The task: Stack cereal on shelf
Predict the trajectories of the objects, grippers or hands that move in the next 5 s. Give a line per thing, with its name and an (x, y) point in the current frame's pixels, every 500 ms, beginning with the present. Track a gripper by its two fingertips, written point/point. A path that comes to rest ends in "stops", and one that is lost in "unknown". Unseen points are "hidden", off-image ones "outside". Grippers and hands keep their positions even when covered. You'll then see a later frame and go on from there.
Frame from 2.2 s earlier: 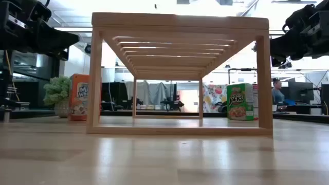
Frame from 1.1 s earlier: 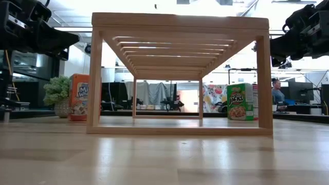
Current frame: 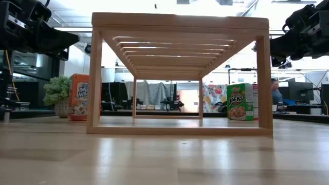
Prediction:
robot's right gripper: (254, 58)/(254, 58) (254, 58)/(254, 58) (254, 58)/(254, 58) (254, 58)/(254, 58) (254, 58)/(254, 58) (254, 58)/(254, 58) (254, 58)/(254, 58) (254, 58)/(254, 58) (266, 6)/(266, 6) (230, 48)/(238, 53) (230, 84)/(245, 86)

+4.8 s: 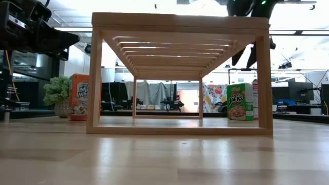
green Apple Jacks cereal box: (240, 102) (240, 102) (239, 102) (239, 102) (239, 102) (239, 102) (239, 102) (239, 102) (239, 102) (240, 102) (239, 93)
robot's right gripper: (231, 73)/(245, 75) (230, 89)/(244, 90) (229, 84)/(243, 85) (228, 87)/(241, 87) (229, 91)/(242, 91) (228, 91)/(242, 91) (225, 86)/(240, 87) (230, 91)/(245, 90) (228, 91)/(243, 91) (229, 92)/(245, 91) (230, 97)/(245, 96)

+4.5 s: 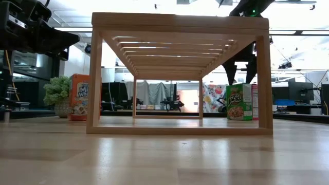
green Apple Jacks cereal box: (240, 102) (239, 93) (238, 85) (236, 77) hidden hidden hidden hidden hidden hidden hidden
robot's right gripper: (229, 92)/(245, 91) (230, 97)/(245, 96) (233, 96)/(241, 96) (236, 72)/(242, 74) (216, 18)/(220, 23) (205, 36)/(208, 38) (198, 45)/(201, 47) (195, 44)/(201, 47) (185, 34)/(192, 40) (208, 28)/(212, 31) (219, 60)/(219, 60)

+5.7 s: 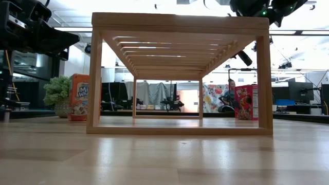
robot's left gripper: (78, 39)/(78, 39) (78, 39)/(78, 39) (78, 39)/(78, 39) (78, 39)/(78, 39) (78, 39)/(78, 39) (78, 0)/outside outside outside outside outside outside
robot's right gripper: (209, 68)/(209, 68) (207, 65)/(207, 65) (206, 64)/(206, 64) (207, 41)/(207, 41) outside outside outside outside outside outside outside

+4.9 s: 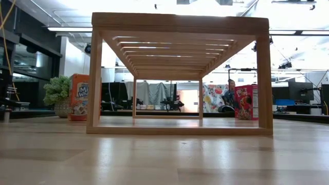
green Apple Jacks cereal box: hidden hidden hidden hidden (199, 7) (197, 16) hidden hidden hidden hidden hidden
robot's right gripper: outside outside outside outside (192, 9)/(198, 13) (191, 21)/(197, 25) (187, 34)/(193, 36) (178, 32)/(191, 36) (178, 12)/(190, 17) (208, 39)/(209, 39) (190, 50)/(190, 50)

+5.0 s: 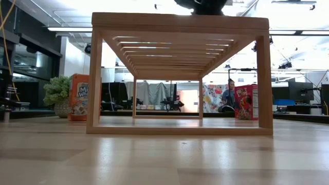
robot's left gripper: outside outside outside outside outside outside (90, 48)/(89, 31) (86, 73)/(92, 64) (87, 80)/(92, 76) (82, 89)/(88, 88) (82, 87)/(86, 86)
robot's right gripper: (191, 50)/(191, 50) (188, 52)/(188, 52) (179, 47)/(179, 47) (175, 50)/(175, 50) (169, 35)/(169, 35) (201, 0)/(201, 0) (206, 5)/(206, 5) stops

